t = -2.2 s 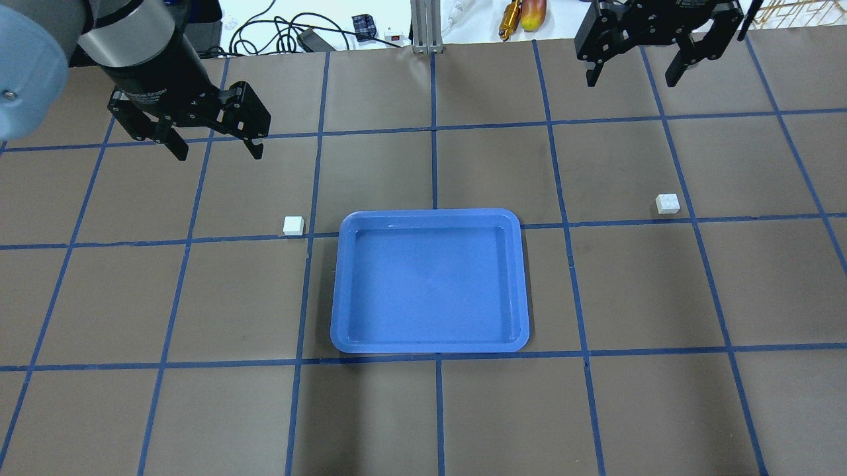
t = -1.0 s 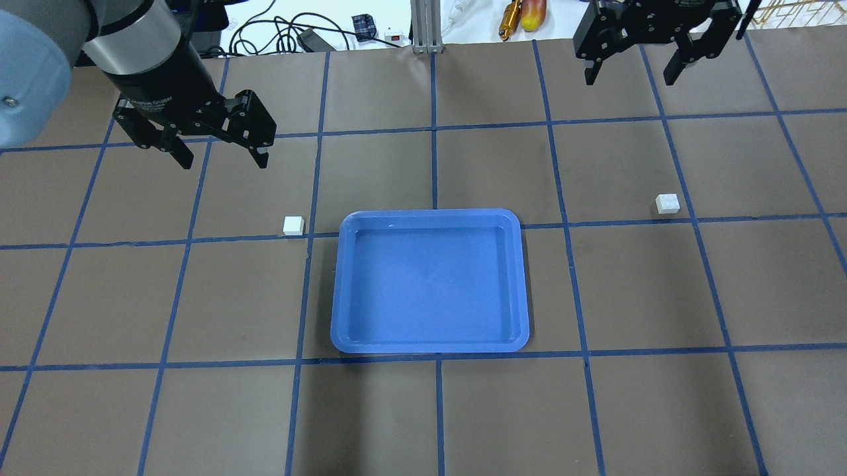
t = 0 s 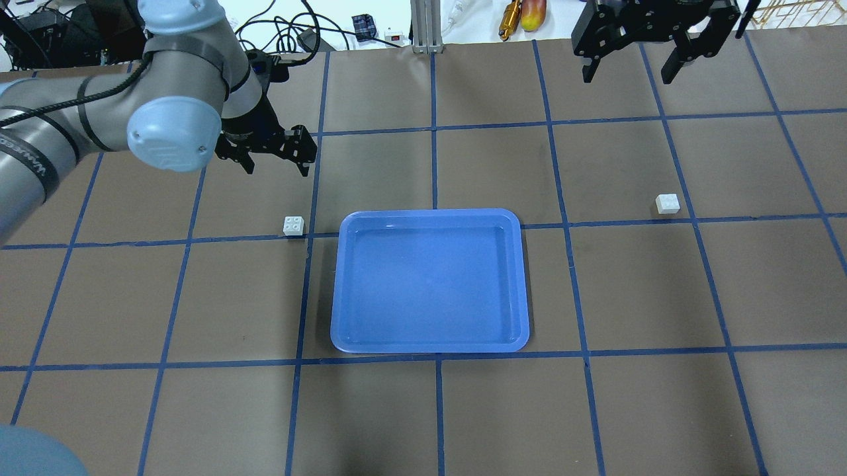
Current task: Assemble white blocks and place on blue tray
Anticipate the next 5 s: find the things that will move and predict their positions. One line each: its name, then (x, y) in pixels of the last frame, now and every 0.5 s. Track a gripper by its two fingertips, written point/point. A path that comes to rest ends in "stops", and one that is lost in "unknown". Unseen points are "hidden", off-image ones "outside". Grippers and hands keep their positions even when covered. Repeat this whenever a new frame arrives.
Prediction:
small white block: (294, 226) (294, 226) (294, 226) (294, 226) (317, 219) (353, 209) (374, 209) (408, 238) (428, 258) (429, 264) (429, 266)
robot's left gripper: (252, 169)/(303, 171) (264, 204)/(309, 205) (272, 222)/(314, 223) (287, 233)/(307, 232) (284, 203)/(302, 203) (335, 202)/(354, 201) (391, 235)/(410, 233) (414, 253)/(433, 251) (420, 264)/(438, 262) (419, 270)/(438, 269) (409, 267)/(445, 265)
robot's right gripper: (588, 78)/(660, 80) (593, 84)/(663, 81) (645, 105)/(704, 83) (750, 128)/(780, 89) (836, 166)/(835, 122) (784, 188)/(782, 144) (725, 211)/(726, 168) (697, 225)/(692, 183) (680, 225)/(673, 186) (670, 222)/(665, 189) (671, 214)/(668, 199)

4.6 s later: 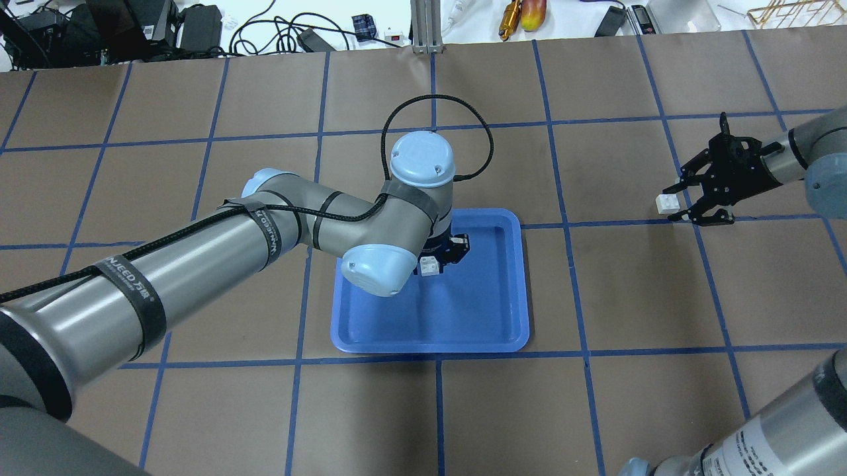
small white block: (667, 204) (673, 200) (661, 184) (558, 187) (503, 202) (478, 222) (456, 241) (451, 250) (449, 256) stops
robot's left gripper: (418, 271)/(438, 269) (405, 261)/(441, 258) (345, 208)/(394, 205) (310, 213)/(361, 210) (347, 242)/(375, 238) (375, 264)/(375, 264) (394, 278)/(394, 278) (400, 283)/(400, 283) (402, 282)/(402, 282) stops
robot's right gripper: (669, 220)/(664, 192) (673, 210)/(670, 194) (639, 186)/(636, 169) (556, 196)/(553, 179) (502, 211)/(499, 194) (474, 226)/(472, 209) (456, 250)/(454, 233) (448, 260)/(447, 243) (448, 265)/(447, 248) stops

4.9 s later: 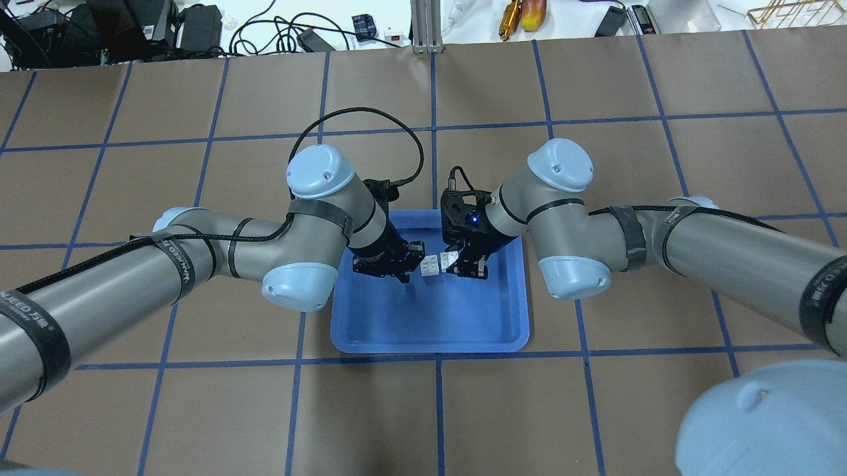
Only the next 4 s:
robot's left gripper: (406, 279)/(407, 279) (409, 280)/(409, 280) (407, 278)/(408, 278) (404, 274)/(405, 274) (403, 270)/(403, 270) (386, 245)/(387, 245) (335, 198)/(336, 198) (269, 172)/(271, 172) (198, 162)/(252, 157)
robot's right gripper: (448, 270)/(447, 254) (443, 274)/(442, 257) (445, 283)/(443, 246) (450, 263)/(453, 219) (499, 250)/(510, 201) (566, 192)/(588, 140) (582, 129)/(634, 91) (580, 104)/(642, 79) (579, 103)/(648, 92)

